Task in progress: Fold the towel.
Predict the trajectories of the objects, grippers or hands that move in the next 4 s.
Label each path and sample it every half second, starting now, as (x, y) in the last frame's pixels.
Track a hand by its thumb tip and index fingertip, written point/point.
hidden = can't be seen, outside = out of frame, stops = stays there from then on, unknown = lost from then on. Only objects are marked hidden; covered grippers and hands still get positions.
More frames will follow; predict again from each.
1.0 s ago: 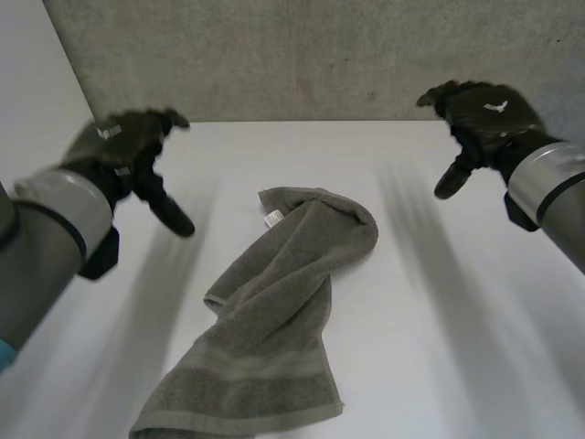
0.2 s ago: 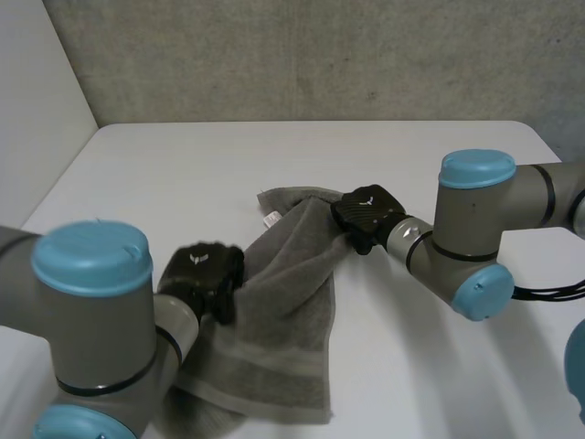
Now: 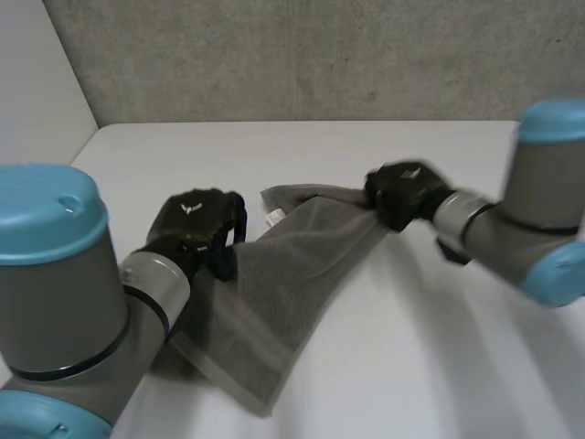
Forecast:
gray towel: (268, 292) (331, 243) (319, 284) (325, 286) (348, 287) (376, 272) (404, 257) (415, 252) (414, 253)
left robot hand: (227, 275)/(238, 250) (214, 239)/(227, 191) (211, 259)/(211, 186) (261, 347)/(275, 276) (284, 362)/(295, 301) (285, 348)/(300, 295) (286, 335)/(306, 290) (311, 321)/(333, 286) (336, 313)/(357, 284)
right robot hand: (389, 226)/(370, 204) (444, 162)/(413, 130) (381, 248)/(360, 197) (452, 299)/(427, 249) (455, 298)/(434, 251) (473, 266)/(455, 229) (491, 233)/(476, 206) (494, 232)/(481, 207) (489, 244)/(478, 217)

